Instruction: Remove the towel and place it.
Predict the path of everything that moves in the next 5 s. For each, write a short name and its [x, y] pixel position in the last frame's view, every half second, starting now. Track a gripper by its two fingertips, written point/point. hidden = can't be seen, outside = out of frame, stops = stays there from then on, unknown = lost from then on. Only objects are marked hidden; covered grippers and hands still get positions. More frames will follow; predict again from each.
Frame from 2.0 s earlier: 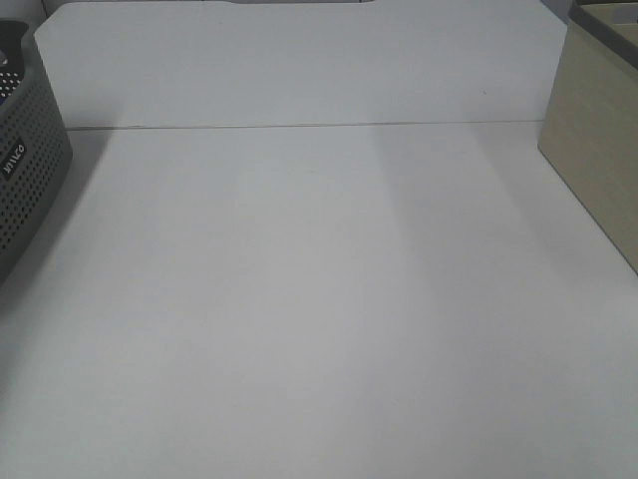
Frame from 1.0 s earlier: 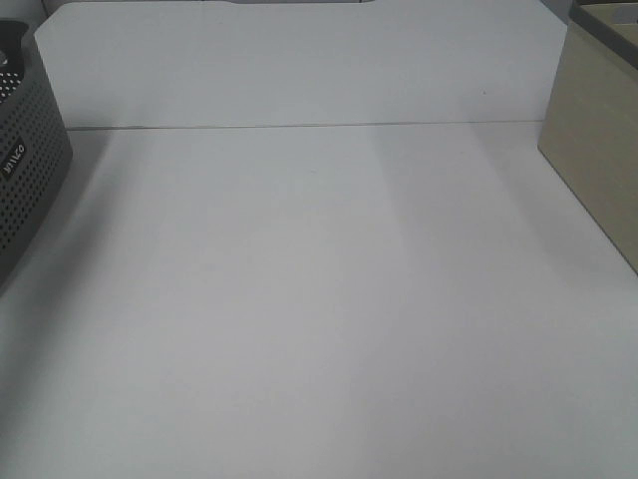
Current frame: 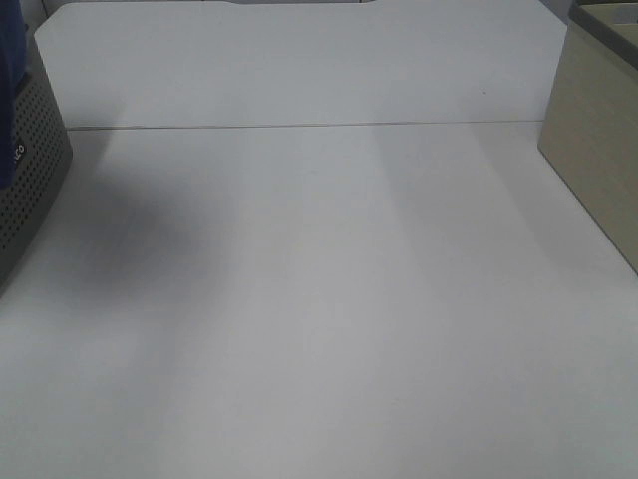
blue towel: [9, 78] [33, 82] [58, 78] [79, 77] [90, 82] [89, 79] [88, 77] [153, 86] [262, 103] [345, 116] [357, 116]
right gripper: outside outside [504, 89]/[554, 62] [364, 105]/[412, 75] [193, 133]/[239, 89] [171, 123]/[203, 94] [149, 114]/[166, 100] outside outside outside outside

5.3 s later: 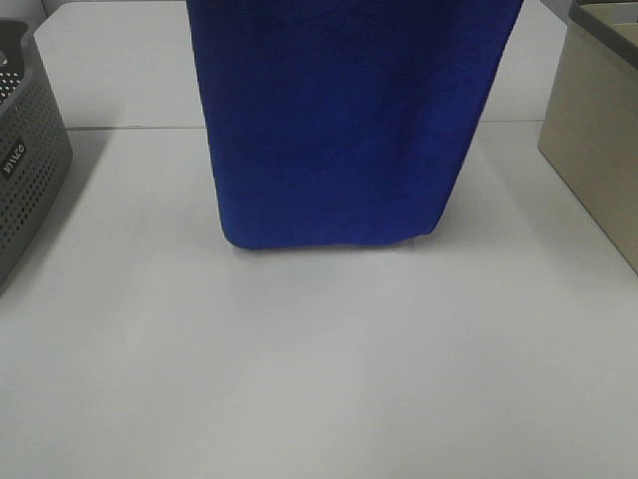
blue towel: [345, 114] [329, 111] [336, 119] [350, 109] [340, 114] [310, 147] [305, 135] [323, 84] [358, 62] [355, 87] [353, 135]

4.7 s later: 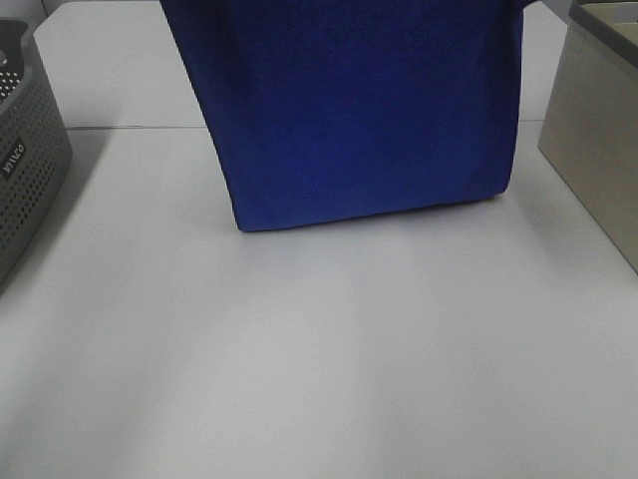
blue towel: [354, 105] [353, 161] [352, 216] [349, 270] [345, 315] [350, 324] [356, 333] [359, 339] stops
left gripper: outside outside outside [71, 377]/[86, 380] [70, 475]/[86, 477] outside outside outside outside outside outside
right gripper: outside outside outside [552, 362]/[567, 369] [578, 429]/[594, 437] outside outside outside outside outside outside

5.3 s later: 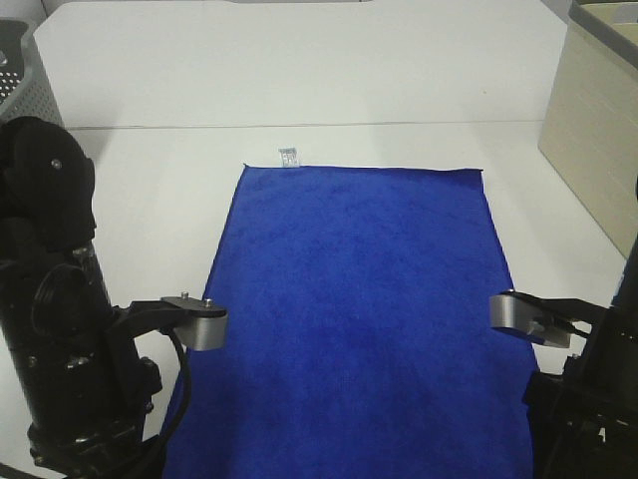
left gripper: outside [122, 398]/[167, 422] [111, 259]/[156, 268] [116, 147]/[156, 143] [153, 161]/[187, 155] [184, 180]/[215, 174] [200, 184]/[229, 178] [216, 184]/[244, 178] [239, 185]/[262, 179] [269, 188]/[282, 183] [290, 190]/[296, 187]
right gripper: outside [509, 314]/[586, 325] [492, 205]/[563, 213] [468, 116]/[526, 129] [452, 139]/[499, 156] [450, 171]/[495, 184] [452, 179]/[498, 189] [452, 182]/[496, 190] [451, 184]/[487, 189] [450, 187]/[471, 188] [449, 189]/[458, 187]

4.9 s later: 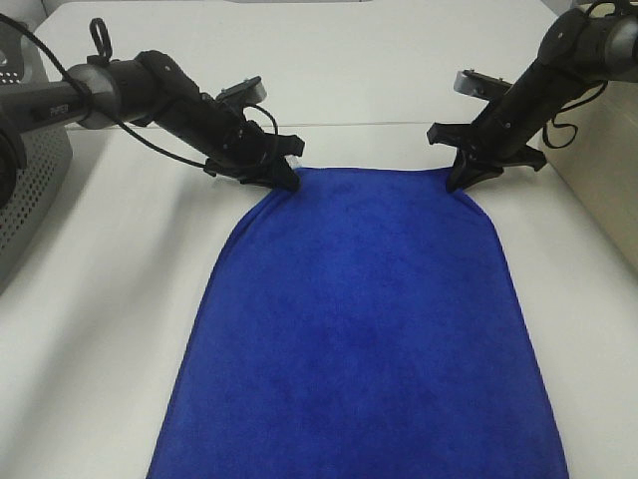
blue towel: [361, 338] [362, 331] [363, 312] [358, 312] [353, 312] [350, 313] stops
left gripper: [290, 190]/[296, 187] [283, 172]/[289, 169] [268, 121]/[275, 117] [274, 119]/[281, 114] [281, 117]/[287, 111] [285, 124]/[291, 118] [285, 133]/[291, 127] [278, 127]/[289, 120] [263, 114]/[285, 106] [249, 92]/[271, 77] outside
right gripper: [450, 189]/[459, 187] [449, 167]/[458, 165] [450, 106]/[457, 106] [444, 104]/[451, 107] [438, 101]/[446, 107] [433, 108]/[441, 116] [432, 112]/[440, 121] [430, 104]/[442, 112] [427, 95]/[445, 99] [428, 73]/[459, 73] outside

